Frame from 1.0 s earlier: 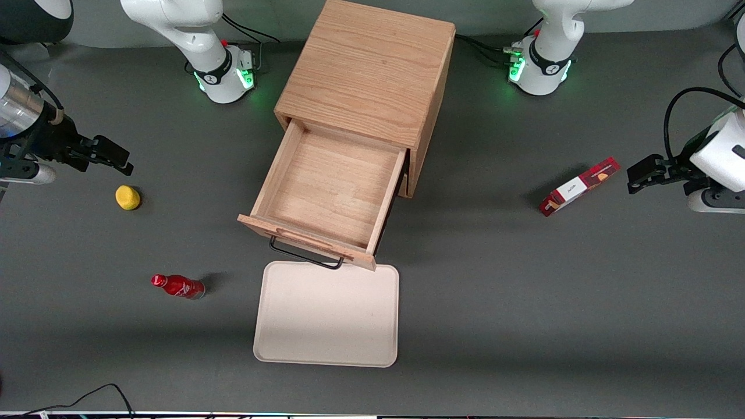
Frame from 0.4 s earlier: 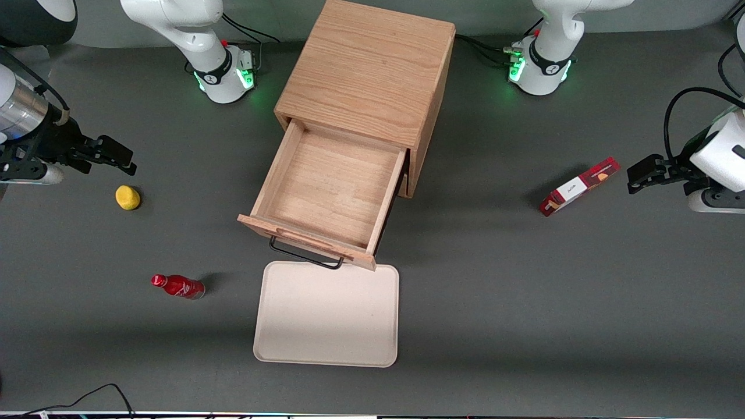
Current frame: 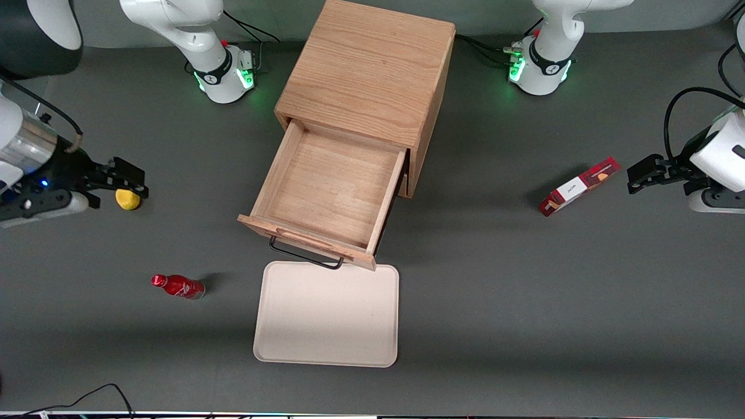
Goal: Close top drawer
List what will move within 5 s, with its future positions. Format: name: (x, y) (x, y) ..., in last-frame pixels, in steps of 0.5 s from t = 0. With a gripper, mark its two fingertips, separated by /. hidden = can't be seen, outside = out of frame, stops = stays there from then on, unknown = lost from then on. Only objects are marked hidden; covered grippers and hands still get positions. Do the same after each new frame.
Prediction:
wooden top drawer: (325, 193) (325, 193) (325, 193) (325, 193) (325, 193) (325, 193) (325, 193) (326, 192) (328, 185) (333, 173) (339, 157)
gripper: (102, 204)/(147, 195) (152, 247)/(194, 227) (223, 292)/(255, 261) (261, 295)/(287, 262) (267, 289)/(291, 255) (279, 284)/(301, 251) (281, 284)/(302, 252) (279, 285)/(300, 253) (289, 279)/(309, 247) (296, 263)/(315, 230) (302, 246)/(321, 213)

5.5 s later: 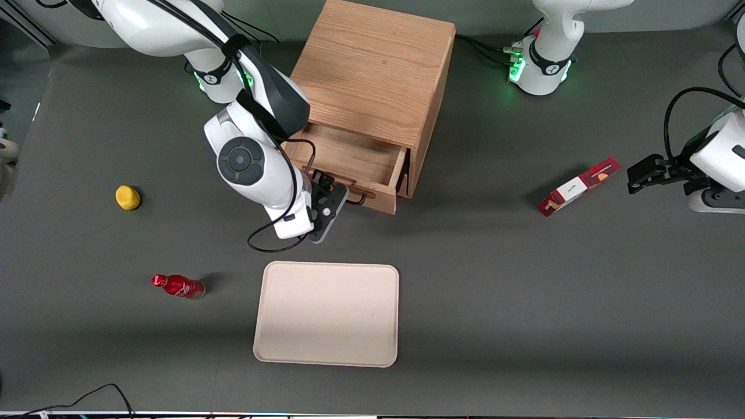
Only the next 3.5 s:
wooden top drawer: (346, 141) (351, 125) (356, 111) (360, 101) stops
gripper: (312, 226)/(330, 194) (318, 212)/(335, 180) (323, 200)/(340, 168) (329, 189)/(346, 157) (330, 185)/(348, 153) (317, 176)/(337, 143) (235, 199)/(268, 169) (117, 181)/(163, 165)

